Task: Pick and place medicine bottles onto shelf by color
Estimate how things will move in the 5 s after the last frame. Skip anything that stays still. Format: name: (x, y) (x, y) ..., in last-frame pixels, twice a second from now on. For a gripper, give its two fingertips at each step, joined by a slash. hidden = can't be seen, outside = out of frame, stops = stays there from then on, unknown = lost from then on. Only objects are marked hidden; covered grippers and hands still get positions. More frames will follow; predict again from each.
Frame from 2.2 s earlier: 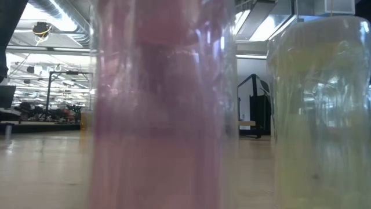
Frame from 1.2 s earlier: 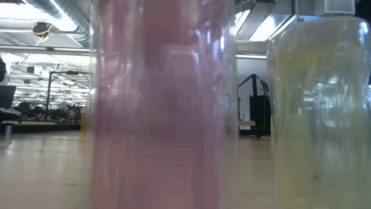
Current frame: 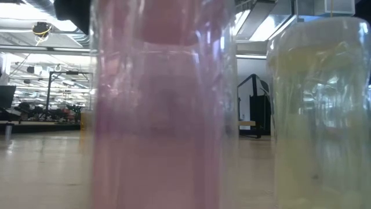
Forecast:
right gripper: outside outside outside outside outside outside outside outside (246, 16)/(359, 3) (245, 33)/(370, 20) (249, 54)/(370, 47)

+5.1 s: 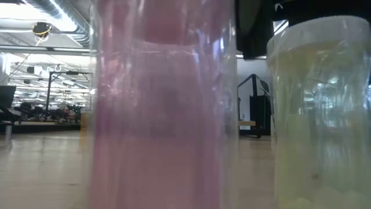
green translucent medicine bottle: (322, 117) (322, 117) (322, 117) (321, 117) (301, 119) hidden hidden hidden hidden hidden hidden
right gripper: (249, 59)/(370, 52) (247, 64)/(370, 59) (245, 69)/(370, 66) (247, 74)/(370, 73) (244, 77)/(346, 79) (208, 71)/(276, 71) outside outside outside outside outside

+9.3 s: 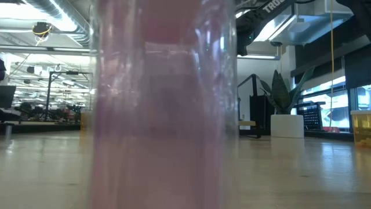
right gripper: outside outside outside outside outside outside outside outside (236, 45)/(244, 35) (268, 39)/(279, 29) (286, 34)/(300, 24)

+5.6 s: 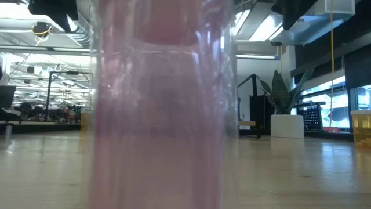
right gripper: (286, 30)/(290, 24) (322, 31)/(341, 16) (336, 32)/(365, 20) (337, 36)/(366, 26) (338, 41)/(366, 31) (336, 43)/(366, 34) (334, 46)/(365, 37) (332, 48)/(364, 39) (339, 72)/(367, 66) (346, 97)/(369, 93) (351, 118)/(370, 117)

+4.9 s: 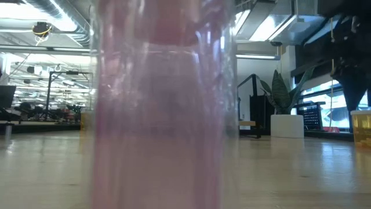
orange medicine bottle: (363, 129) (363, 129) (363, 129) (351, 124) (298, 101) (245, 77) hidden hidden hidden hidden hidden
right gripper: (351, 116)/(370, 115) (351, 124)/(370, 123) (354, 127)/(370, 128) (344, 124)/(358, 125) (290, 102)/(303, 102) (235, 80)/(248, 79) (226, 85)/(238, 84) (220, 82)/(231, 82) (218, 80)/(229, 80) (220, 92)/(231, 91) (219, 95)/(231, 94)

